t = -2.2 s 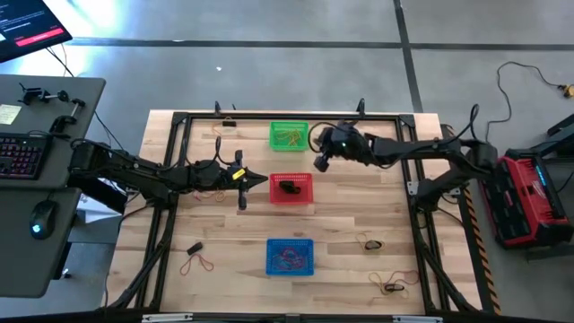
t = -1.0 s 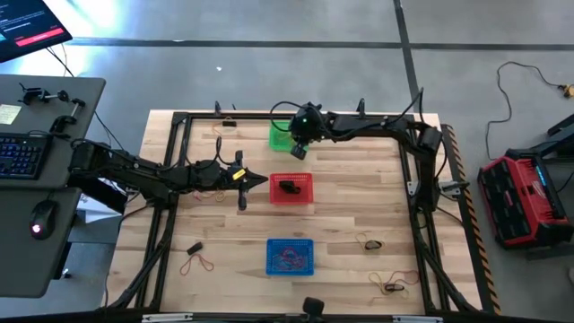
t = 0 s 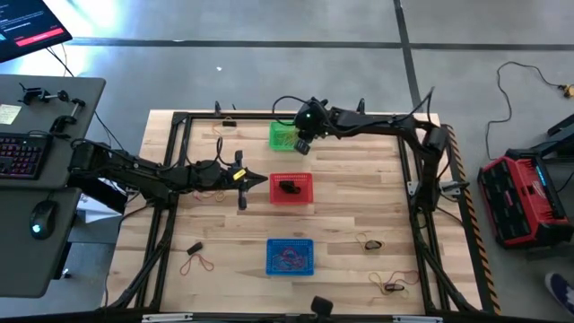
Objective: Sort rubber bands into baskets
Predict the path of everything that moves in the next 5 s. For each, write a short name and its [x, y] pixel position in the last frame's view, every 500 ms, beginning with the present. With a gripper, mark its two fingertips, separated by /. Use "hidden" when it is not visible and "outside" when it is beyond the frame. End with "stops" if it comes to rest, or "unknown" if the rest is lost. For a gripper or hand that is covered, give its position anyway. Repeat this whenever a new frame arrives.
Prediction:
robot's left gripper: [268, 179]/[268, 179] [268, 179]/[268, 179] [268, 179]/[268, 179] [266, 183]/[266, 183] [247, 204]/[247, 204] [224, 231]/[224, 231] [202, 247]/[202, 247] [192, 245]/[194, 253] [193, 245]/[195, 253] [213, 231]/[213, 231] [267, 197]/[267, 197]
robot's right gripper: [296, 133]/[298, 131] [291, 134]/[291, 134] [292, 148]/[292, 148] [306, 164]/[306, 164] [316, 182]/[316, 182] [315, 185]/[315, 185] [313, 195]/[313, 195] stops

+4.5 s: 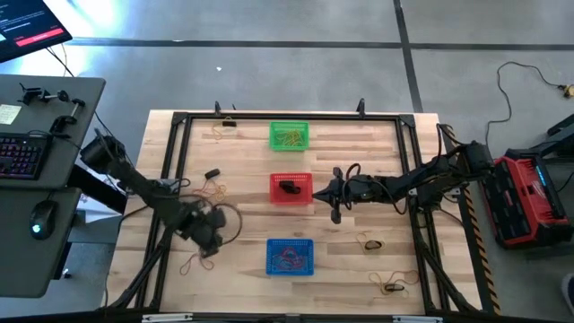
robot's left gripper: [213, 231]/[213, 231] [267, 197]/[267, 197] [288, 186]/[288, 186] [295, 192]/[295, 192] [290, 192]/[290, 194] [286, 188]/[286, 195] [291, 184]/[291, 190] [299, 199]/[299, 199] [281, 204]/[281, 204] [259, 222]/[259, 222] [258, 230]/[258, 230]

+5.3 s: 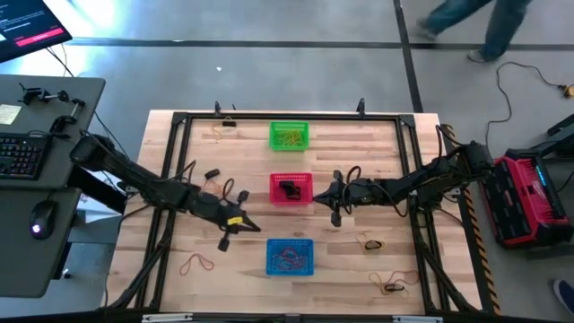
robot's left gripper: [261, 230]/[261, 231] [247, 232]/[247, 232] [228, 243]/[228, 243] [215, 246]/[215, 246] [203, 256]/[202, 257] [199, 257]/[197, 263] [199, 252]/[197, 259] [198, 251]/[196, 258] [197, 253]/[196, 256] [206, 247]/[206, 247] [235, 231]/[235, 231]

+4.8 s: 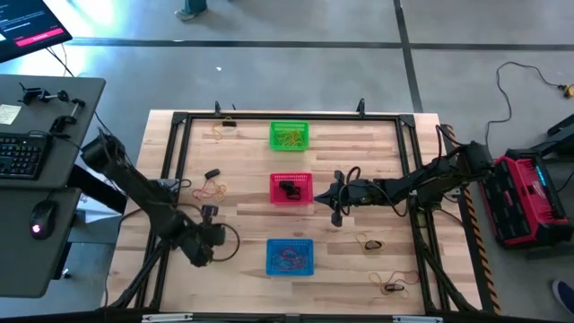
red rubber band: hidden [261, 232] [272, 240] [284, 249] [290, 253] [289, 255] stops
robot's left gripper: [221, 236]/[221, 236] [253, 224]/[253, 224] [276, 219]/[276, 219] [285, 235]/[285, 235] [290, 242]/[290, 242] [290, 251]/[290, 251] [289, 249]/[289, 250] [289, 242]/[286, 249] [286, 237]/[286, 238] [281, 225]/[281, 225] [276, 220]/[275, 220]

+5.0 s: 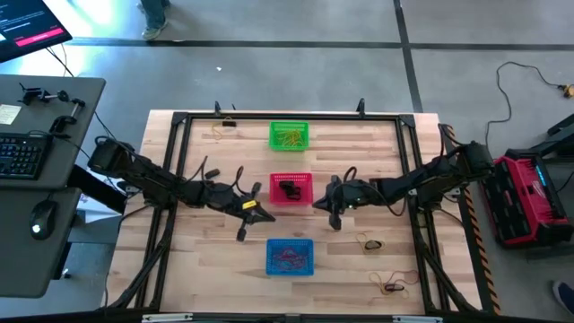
black elastic band: [373, 244] [373, 244] [373, 244] hidden hidden hidden hidden hidden hidden [302, 183] hidden
robot's right gripper: [312, 206]/[312, 206] [325, 222]/[326, 216] [356, 244]/[357, 235] [370, 254]/[372, 244] [372, 254]/[373, 245] [371, 251]/[371, 244] [371, 250]/[371, 246] [372, 251]/[372, 251] [346, 223]/[346, 223] [301, 186]/[301, 186] [295, 186]/[295, 186]

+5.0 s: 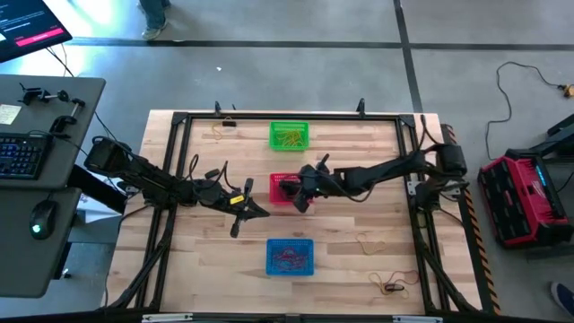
robot's left gripper: [270, 215]/[270, 215] [270, 215]/[270, 215] [270, 215]/[270, 215] [269, 206]/[269, 206] [264, 190]/[264, 190] [261, 175]/[261, 175] [237, 150]/[237, 150] [219, 141]/[220, 142] [219, 138]/[223, 140] stops
robot's right gripper: [295, 186]/[295, 186] [296, 185]/[296, 185] [293, 189]/[297, 182] [295, 181]/[295, 181] [296, 187]/[296, 187] [315, 193]/[315, 193] [319, 195]/[319, 195] stops

